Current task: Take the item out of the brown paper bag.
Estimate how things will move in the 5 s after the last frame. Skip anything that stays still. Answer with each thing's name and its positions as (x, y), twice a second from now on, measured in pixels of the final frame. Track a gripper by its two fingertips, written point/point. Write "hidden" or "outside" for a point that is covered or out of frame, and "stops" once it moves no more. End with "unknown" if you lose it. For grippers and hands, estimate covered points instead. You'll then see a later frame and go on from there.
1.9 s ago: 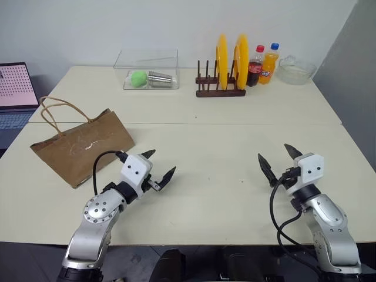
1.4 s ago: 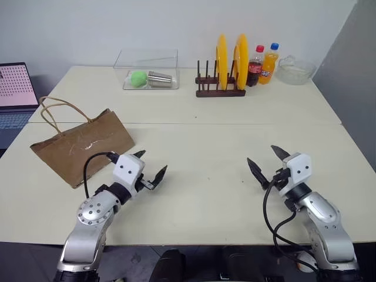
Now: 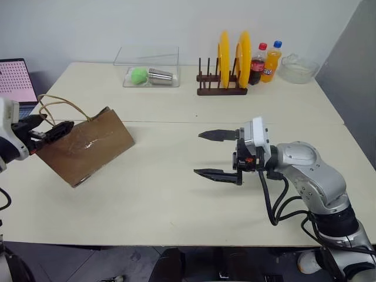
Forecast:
brown paper bag: (82, 146) (81, 146) (87, 139) (136, 116) (183, 110) (199, 110) (204, 112) (206, 115) (204, 115) (200, 111) (197, 113)
left gripper: (47, 115)/(74, 122) (52, 105)/(69, 109) (70, 94)/(77, 96) (117, 65)/(120, 67) (180, 53)/(183, 55) (200, 60)/(203, 62) (200, 69)/(203, 70) (198, 77)/(200, 78) (199, 76)/(201, 78) (200, 73)/(203, 75) (202, 73)/(204, 75)
right gripper: (198, 136)/(194, 170) (202, 136)/(196, 170) (208, 139)/(201, 172) (221, 146)/(212, 175) (239, 153)/(226, 178) (247, 153)/(231, 176) (249, 147)/(232, 170) (250, 141)/(232, 163) (251, 138)/(231, 159) stops

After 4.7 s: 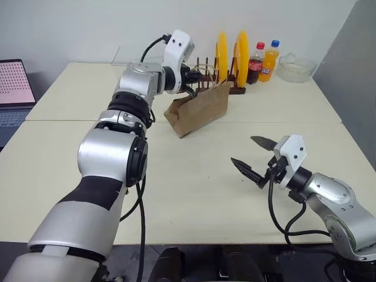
brown paper bag: (199, 109) (196, 115) (206, 110) (207, 113) (206, 115) (204, 116) (204, 121) stops
left gripper: (200, 73)/(203, 75) (203, 73)/(206, 75) (211, 70)/(213, 72) (212, 70)/(214, 71) (210, 71)/(213, 73) (209, 74)/(211, 76) (206, 82)/(208, 84) (195, 87)/(202, 95) (184, 94)/(193, 110) (166, 107)/(180, 127) (152, 152)/(172, 168)
right gripper: (250, 137)/(230, 157) (250, 137)/(230, 157) (249, 140)/(230, 161) (248, 143)/(230, 165) (248, 145)/(230, 167) (248, 147)/(230, 169) (248, 146)/(229, 168) (247, 144)/(228, 166) (246, 143)/(228, 166) (246, 117)/(227, 141) (231, 85)/(224, 95)

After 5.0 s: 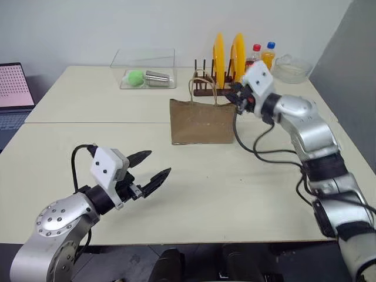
brown paper bag: (204, 122) (201, 122) (201, 150) (204, 160) (206, 159) (206, 157) (206, 150) (208, 146) (211, 142) (214, 139) (214, 137)
left gripper: (152, 152)/(172, 168) (156, 154)/(175, 173) (157, 175)/(172, 198) (171, 170)/(176, 199) (200, 173)/(193, 204) (217, 170)/(210, 191) (221, 159)/(222, 161) (222, 141)/(223, 143) (224, 123)/(224, 126) (224, 107)/(225, 109) (221, 93)/(222, 95)
right gripper: (231, 85)/(224, 95) (216, 100)/(214, 104) (216, 132)/(214, 135) (218, 149)/(217, 162) (235, 180)/(230, 209) (235, 187)/(228, 216) (223, 193)/(221, 226) (218, 195)/(217, 216) (213, 196)/(212, 206) (211, 196)/(211, 198) (212, 196)/(212, 198)

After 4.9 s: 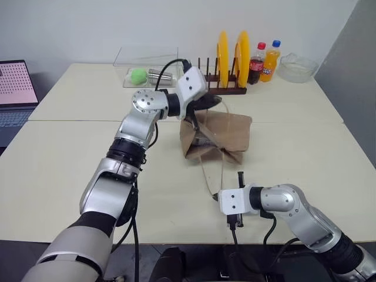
brown paper bag: (215, 137) (212, 134) (211, 137) (210, 137) (209, 137) (209, 136) (208, 136) (208, 133) (208, 131) stops
white labelled bottle: (206, 140) (207, 140) (207, 140) (206, 140) (204, 140) (202, 139) (200, 137) (230, 129) (267, 122) (287, 133) (284, 141)
left gripper: (221, 98)/(222, 100) (220, 74)/(221, 76) (221, 81)/(222, 84) (221, 78)/(222, 81) (220, 77)/(221, 79) (218, 77)/(219, 79) (216, 76)/(217, 79) (211, 78)/(212, 80) (206, 78)/(207, 80) stops
right gripper: (213, 195)/(213, 197) (212, 199)/(212, 202) (221, 185)/(220, 198) (208, 145)/(203, 163) (201, 134)/(197, 153) (198, 132)/(196, 149) (195, 130)/(194, 146) (227, 121)/(223, 138) (268, 114)/(261, 131) (286, 124)/(277, 141) (276, 126)/(261, 146)

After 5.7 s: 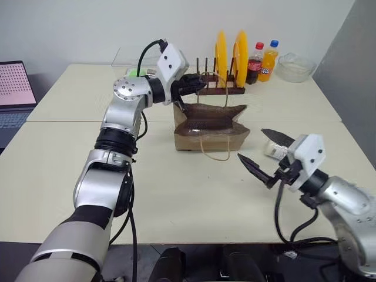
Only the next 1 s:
left gripper: (202, 76)/(207, 84) (175, 91)/(190, 104) (147, 112)/(170, 126)

